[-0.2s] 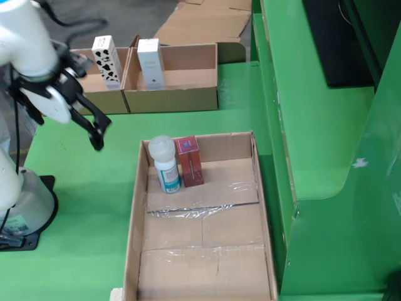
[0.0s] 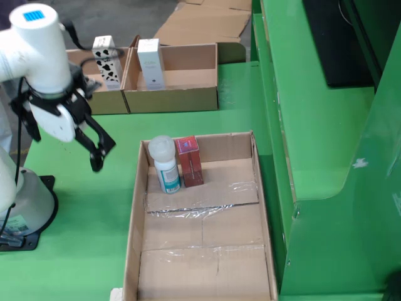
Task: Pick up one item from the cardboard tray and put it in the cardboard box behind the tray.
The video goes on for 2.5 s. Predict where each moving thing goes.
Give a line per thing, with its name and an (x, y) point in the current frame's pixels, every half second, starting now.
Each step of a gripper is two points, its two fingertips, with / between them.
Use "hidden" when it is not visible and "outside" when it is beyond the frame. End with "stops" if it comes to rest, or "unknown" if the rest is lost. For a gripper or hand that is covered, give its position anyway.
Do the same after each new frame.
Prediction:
robot's right gripper: (50, 147)/(99, 174) (77, 166)/(129, 190) (99, 210)/(153, 234) (104, 263)/(154, 300) outside outside

